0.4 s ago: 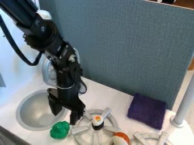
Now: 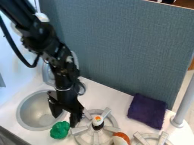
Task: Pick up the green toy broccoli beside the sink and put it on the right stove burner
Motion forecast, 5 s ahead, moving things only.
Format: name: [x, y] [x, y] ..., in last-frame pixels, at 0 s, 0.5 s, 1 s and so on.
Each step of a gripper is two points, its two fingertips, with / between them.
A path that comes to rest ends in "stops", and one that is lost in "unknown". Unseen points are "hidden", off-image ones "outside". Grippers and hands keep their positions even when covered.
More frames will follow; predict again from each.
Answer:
green toy broccoli: [60, 130] [60, 130] [60, 130] [63, 129] [78, 124] [93, 119] [124, 130] [153, 144] hidden [158, 144] [158, 144]
black robot gripper: [56, 118]/[72, 127] [53, 121]/[68, 130] [49, 125]/[64, 133] [50, 127]/[63, 134] [67, 121]/[77, 126] [83, 115]/[91, 118] [115, 128]/[124, 131] [145, 143]/[154, 144] [151, 144]/[161, 144] [144, 144]/[166, 144] [136, 119]/[160, 125]

